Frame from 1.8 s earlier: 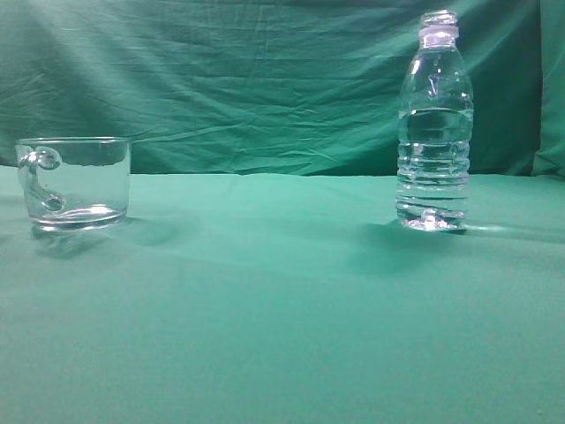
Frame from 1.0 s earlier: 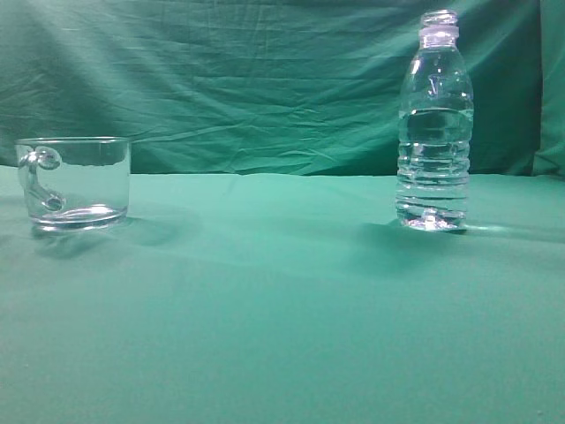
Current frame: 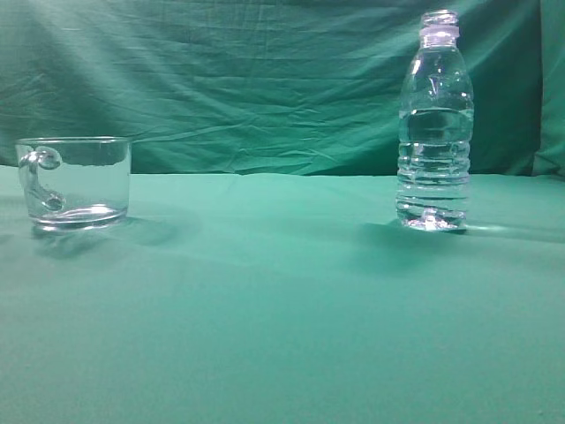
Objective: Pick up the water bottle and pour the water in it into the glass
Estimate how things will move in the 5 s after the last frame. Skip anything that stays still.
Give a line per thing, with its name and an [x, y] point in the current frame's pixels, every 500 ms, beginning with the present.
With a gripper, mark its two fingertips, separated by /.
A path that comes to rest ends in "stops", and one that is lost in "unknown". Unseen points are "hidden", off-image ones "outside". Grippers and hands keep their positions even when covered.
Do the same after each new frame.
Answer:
clear plastic water bottle: [435, 124] [435, 124] [435, 124] [435, 124] [435, 124] [435, 124] [440, 124] [442, 124] [431, 92] [362, 40] [237, 34]
robot's right gripper: outside outside [559, 26]/outside [470, 82]/[523, 100] [431, 122]/[479, 138] [412, 149]/[453, 162] [408, 153]/[444, 167] [416, 160]/[438, 168] [409, 143]/[430, 151] [350, 80]/[368, 85] [235, 74]/[256, 67]

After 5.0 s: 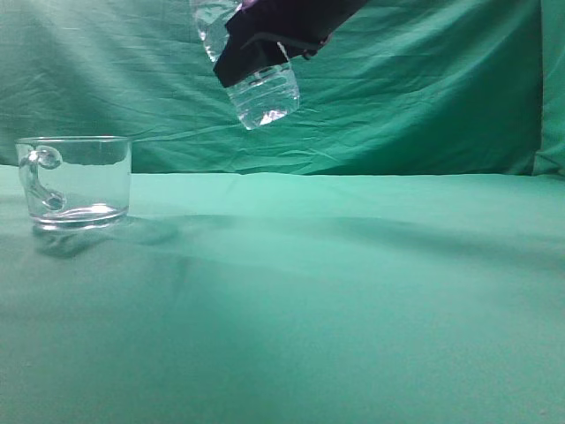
clear plastic water bottle: [237, 34] [208, 78] [176, 89] [171, 92] [179, 94] [181, 96] [182, 94] [181, 92] [181, 91] [185, 94] [204, 114]
robot's right gripper: [235, 74]/[256, 67] [207, 120]/[225, 108] [180, 131]/[190, 110] [191, 133]/[198, 111] [201, 132]/[207, 109] [203, 133]/[205, 108] [210, 132]/[212, 107] [198, 125]/[200, 100] [206, 123]/[208, 98] [208, 124]/[212, 100] [229, 147]/[232, 123]

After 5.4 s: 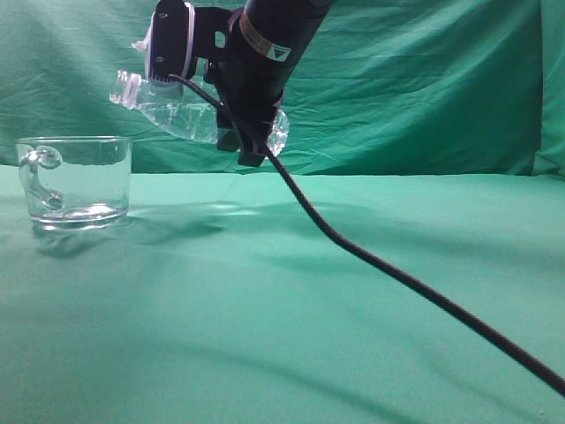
clear plastic water bottle: [201, 112] [202, 111] [197, 112] [192, 113] [189, 113] [192, 113] [194, 113] [191, 112] [188, 84] [202, 12] hidden
robot's right gripper: [228, 145]/[228, 120] [228, 144]/[228, 119] [223, 142]/[220, 116] [219, 141]/[214, 115] [220, 141]/[214, 115] [223, 140]/[217, 114] [224, 139]/[218, 113] [224, 138]/[219, 114] [210, 141]/[215, 119] [175, 17]/[200, 12] outside

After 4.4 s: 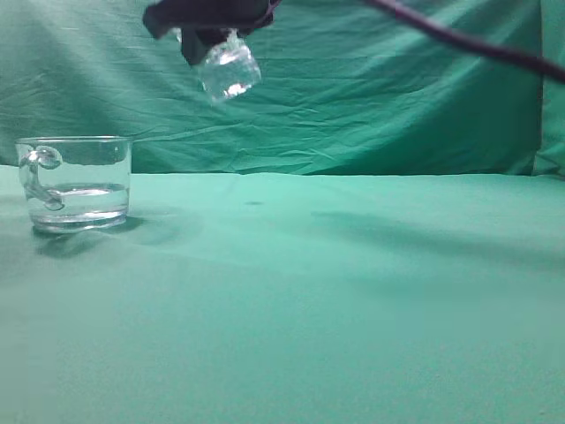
clear plastic water bottle: [202, 12] hidden hidden hidden hidden hidden [528, 37] [539, 57] [487, 90] [433, 114] [418, 121]
robot's right gripper: [197, 74]/[218, 64] outside outside outside outside outside [528, 62]/[553, 57] [532, 91]/[561, 93] [465, 131]/[490, 136] [400, 164]/[422, 166] [386, 162]/[431, 168]

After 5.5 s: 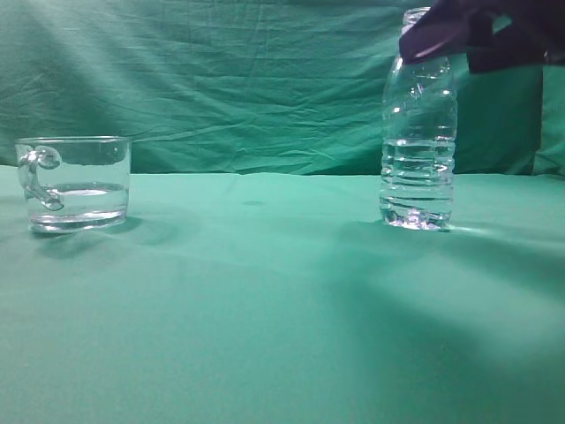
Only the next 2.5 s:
robot's right gripper: [419, 65]/[472, 74] outside outside stops

